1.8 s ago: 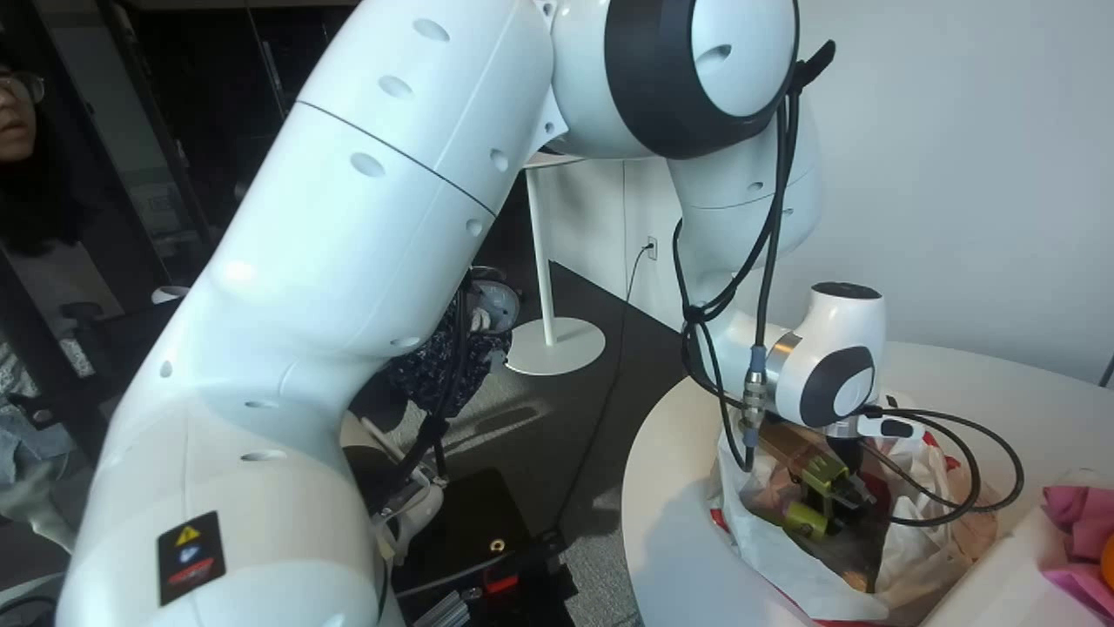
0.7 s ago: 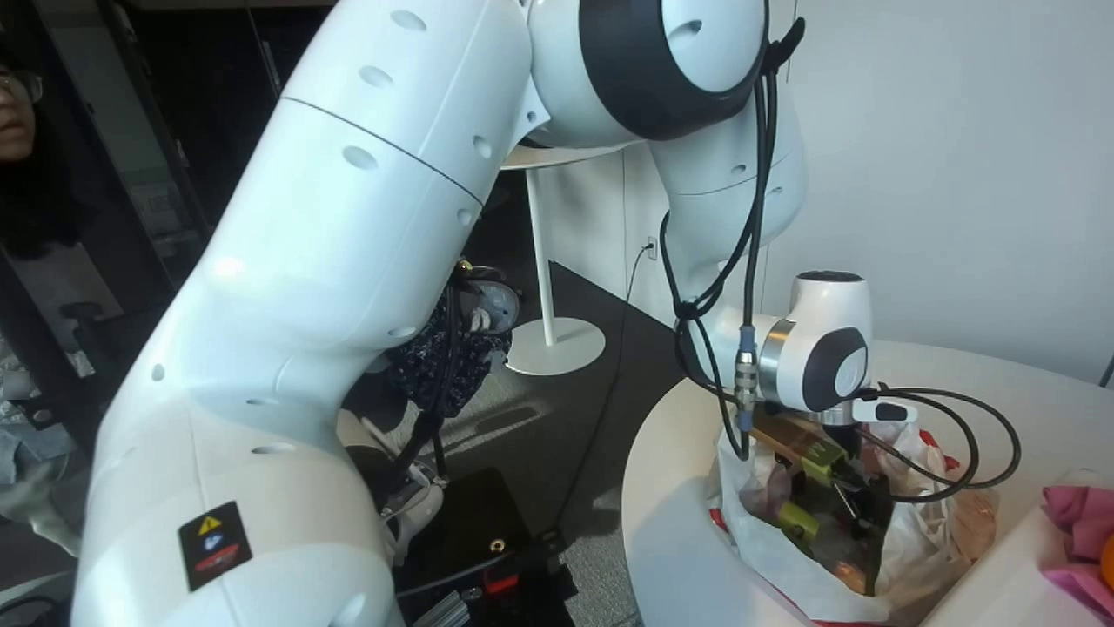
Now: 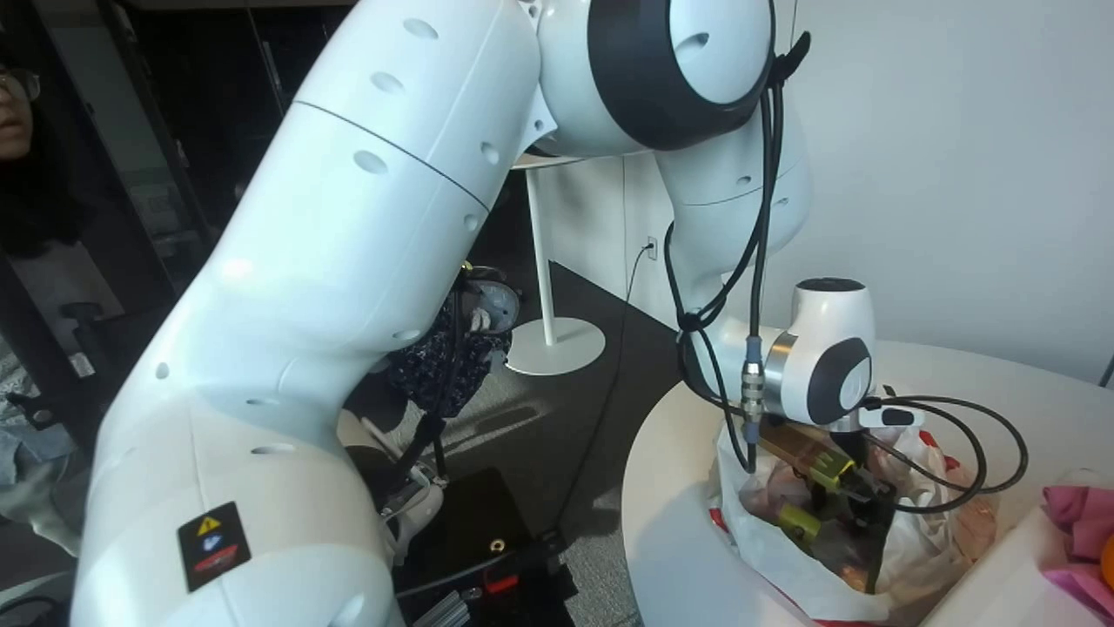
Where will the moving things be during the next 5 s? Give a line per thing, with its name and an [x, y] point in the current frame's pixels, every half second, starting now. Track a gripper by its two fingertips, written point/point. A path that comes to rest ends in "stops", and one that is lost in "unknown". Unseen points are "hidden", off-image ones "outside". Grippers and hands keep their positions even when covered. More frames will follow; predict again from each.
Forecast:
red plush radish with green leaves: [862, 528] [852, 522] [835, 491] [901, 429] [1021, 460] [1112, 575] hidden hidden hidden [1088, 620] [1085, 617]
gripper: [855, 532]/[817, 507] [837, 518]/[831, 514] [807, 473]/[802, 469] [843, 394]/[838, 389] [1020, 390]/[1011, 384] outside outside outside outside/[1095, 536] [1096, 598]/[994, 497] [937, 531]/[854, 460]

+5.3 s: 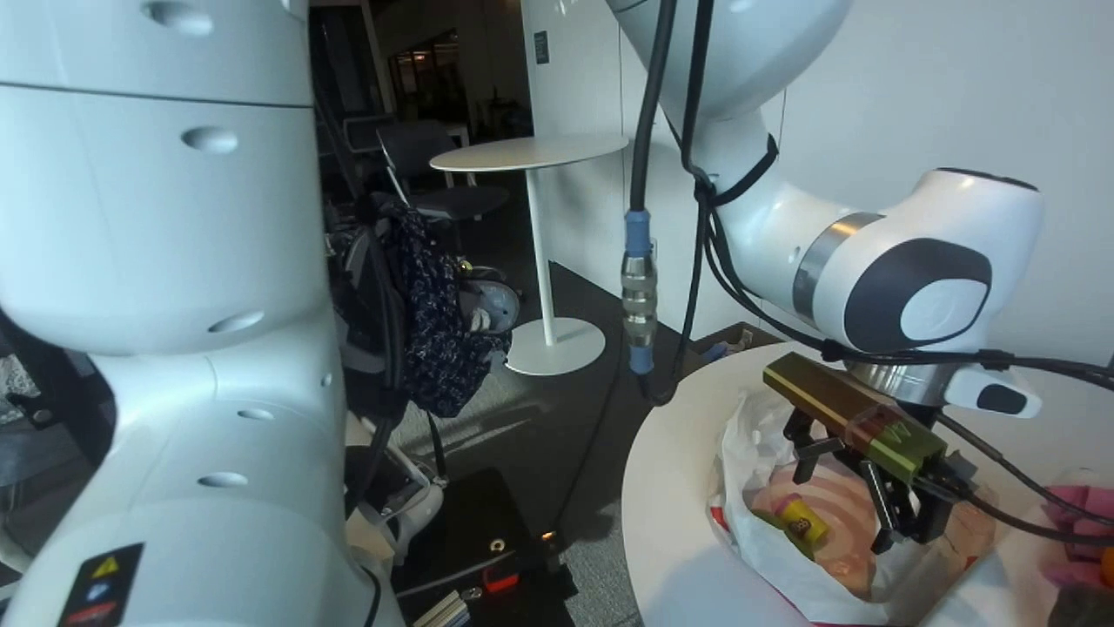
yellow Play-Doh tub: [801, 524] [801, 524] [801, 524] [801, 523] [803, 520] [806, 512] [835, 475] [912, 493] [989, 550] [1029, 596] [1030, 614]
gripper: [878, 548]/[803, 486] [848, 533]/[777, 487] [849, 536]/[782, 494] [844, 550]/[784, 504] [832, 551]/[785, 511] [823, 538]/[791, 511] [850, 492]/[816, 466] [938, 516]/[895, 479] [1039, 613]/[986, 557] outside/[1033, 607] outside/[1028, 602]

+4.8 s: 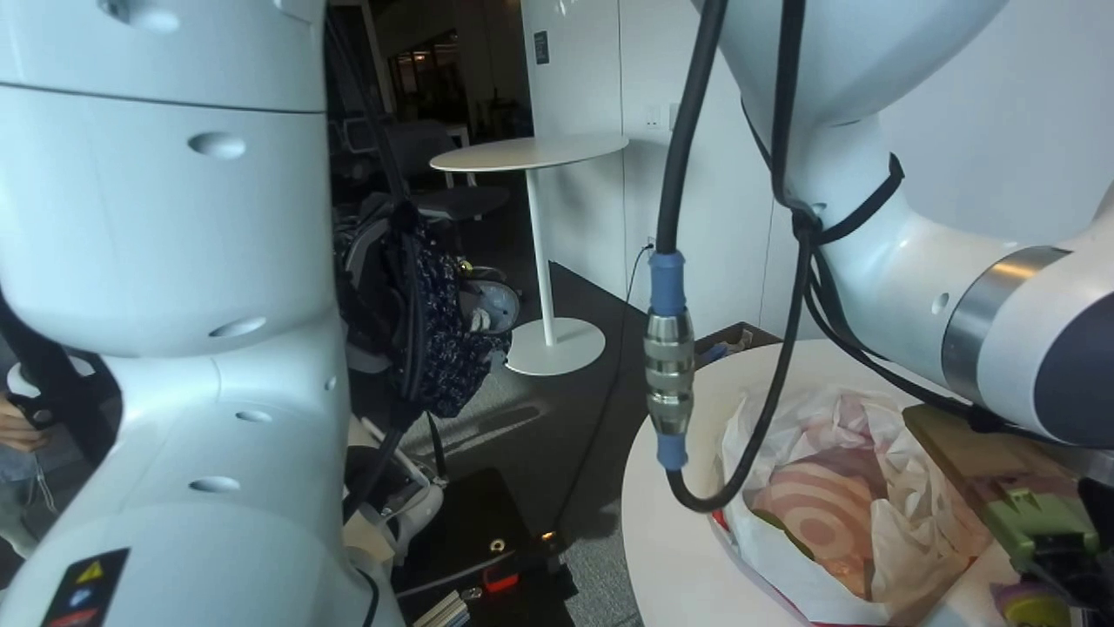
green lime: hidden hidden hidden hidden hidden hidden hidden hidden hidden [776, 510] [851, 446]
gripper: outside/[1034, 615] outside/[1020, 586] [949, 558]/[873, 486] [853, 514]/[785, 465] [847, 547]/[783, 498] [844, 568]/[785, 516] [809, 567]/[760, 512] [786, 569]/[739, 515] [779, 564]/[742, 523] [795, 536]/[754, 499] [879, 469]/[828, 434]

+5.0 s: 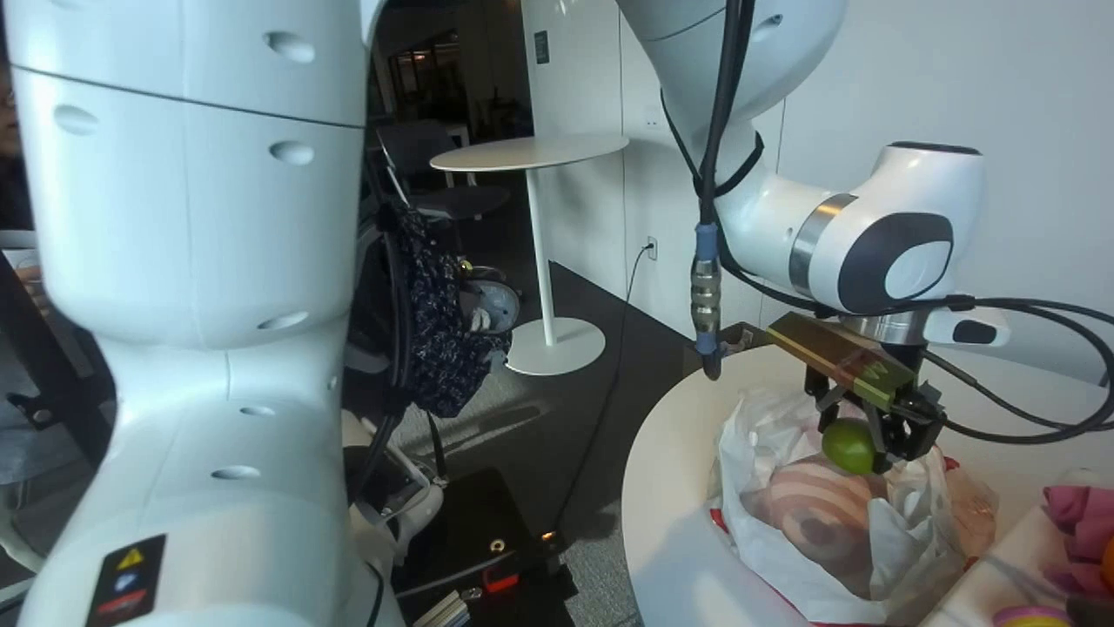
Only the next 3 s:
green lime: [851, 446] [1013, 436] [1111, 430] hidden hidden hidden hidden
gripper: [879, 469]/[828, 434] [1065, 446]/[983, 396] outside outside outside outside outside/[1052, 453]

